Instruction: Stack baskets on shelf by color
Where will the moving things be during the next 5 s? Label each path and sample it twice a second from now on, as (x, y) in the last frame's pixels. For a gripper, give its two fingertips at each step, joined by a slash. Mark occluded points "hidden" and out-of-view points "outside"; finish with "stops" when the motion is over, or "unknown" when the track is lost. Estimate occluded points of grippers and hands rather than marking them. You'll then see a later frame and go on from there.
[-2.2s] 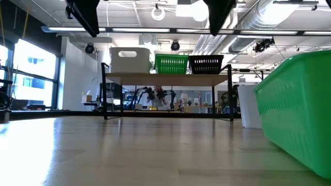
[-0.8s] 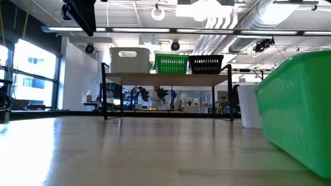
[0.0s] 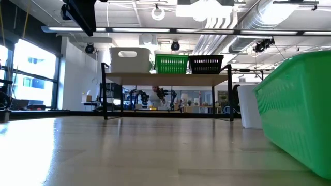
white plastic bin: hidden hidden hidden hidden hidden (255, 8) (192, 11) (163, 29) (141, 48) (130, 54) (122, 47)
robot's left gripper: (91, 36)/(94, 32) (90, 35)/(93, 31) (94, 34)/(96, 30) (95, 33)/(98, 29) (95, 33)/(97, 28) (97, 19)/(96, 12) (95, 20)/(91, 7) (90, 9)/outside (94, 3)/outside (108, 22)/(97, 13) (113, 41)/(103, 39)
robot's right gripper: outside outside outside outside outside outside (210, 4)/(210, 4) (186, 40)/(186, 40) (167, 55)/(167, 55) (161, 57)/(161, 57) (154, 53)/(154, 53)

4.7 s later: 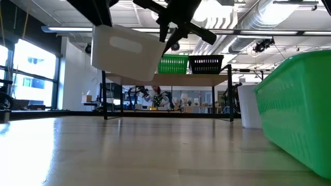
white plastic bin: (128, 52) (117, 43) (116, 38) (112, 37) (108, 25) (110, 12) (117, 4) (124, 6) (132, 16) (132, 31) (132, 33)
robot's left gripper: (110, 32)/(99, 25) (108, 48)/(98, 48) (107, 46)/(104, 46) (101, 44)/(101, 44) (97, 34)/(97, 34) (102, 3)/(102, 3) outside outside (129, 17)/(129, 17) (127, 31)/(127, 31) (125, 32)/(125, 32)
robot's right gripper: (159, 56)/(159, 56) (151, 47)/(151, 47) (149, 40)/(149, 40) (144, 37)/(148, 40) (151, 17)/(160, 24) outside/(170, 4) (164, 7)/(171, 13) (167, 24)/(173, 27) (172, 33)/(177, 35) stops

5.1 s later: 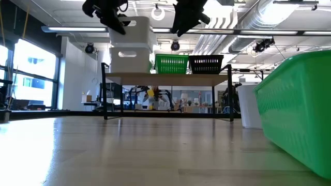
white plastic bin: (132, 34) (130, 45) (131, 48) (130, 48) (132, 48) (133, 51) (132, 55) (131, 58) stops
robot's left gripper: (125, 33)/(125, 33) (123, 45)/(123, 45) (126, 48)/(125, 48) (126, 51)/(123, 49) (126, 53)/(122, 51) (131, 43)/(128, 41) (130, 40)/(126, 39) (122, 27)/(121, 23) (106, 7)/outside outside (89, 5)/outside
robot's right gripper: (173, 34)/(177, 36) (174, 35)/(178, 37) (174, 36)/(179, 38) (174, 36)/(179, 38) (174, 36)/(179, 38) (174, 36)/(179, 38) (174, 36)/(178, 38) (171, 31)/(175, 35) (177, 10)/(181, 19) outside outside

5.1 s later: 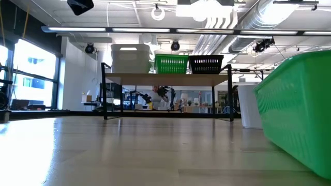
green slotted basket: (301, 110) (301, 110) (302, 97) (289, 81) (226, 53) (176, 29) (179, 26) (181, 22) (182, 19) (180, 14) (176, 32)
robot's left gripper: (90, 6)/outside (90, 6)/outside (90, 6)/outside (90, 5)/outside (90, 5)/outside (90, 5)/outside (91, 8)/outside (95, 14)/(91, 5) (95, 14)/(91, 6) (96, 16)/(93, 8) (96, 16)/(93, 8)
robot's right gripper: outside outside outside outside outside outside (173, 5)/(173, 5) (177, 18)/(177, 18) (181, 22)/(181, 22) (177, 12)/(177, 12) (176, 30)/(176, 30)

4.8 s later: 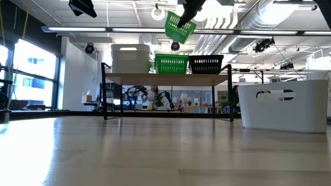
green slotted basket: (180, 28) (170, 37) (173, 43) (173, 50) (173, 52) (171, 63) stops
robot's left gripper: (96, 16)/(93, 9) (95, 16)/(93, 8) (95, 16)/(92, 9) (95, 16)/(92, 9) (95, 16)/(92, 9) (95, 16)/(92, 9) (89, 20)/(87, 11) (60, 15)/(54, 3) outside outside outside
robot's right gripper: (178, 26)/(178, 26) (171, 36)/(171, 36) (174, 43)/(174, 43) (175, 51)/(175, 51) (176, 52)/(176, 52) (167, 48)/(167, 48) (173, 39)/(174, 40) (186, 36)/(186, 37) (183, 21)/(184, 25) outside/(189, 4) outside

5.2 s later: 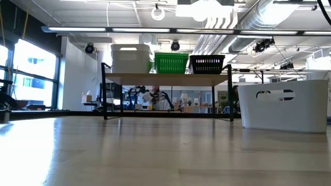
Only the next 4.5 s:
black slotted basket: hidden hidden hidden (11, 67) (44, 58) (104, 41) (145, 26) (165, 18) (165, 21) (166, 24)
robot's left gripper: outside outside outside outside (28, 62)/(28, 62) (90, 51)/(90, 51) (137, 39)/(137, 39) (147, 34)/(147, 33) (145, 35)/(145, 34) (144, 37)/(147, 34)
robot's right gripper: outside outside outside outside outside outside outside outside (174, 21)/(171, 22) (170, 19)/(170, 19)

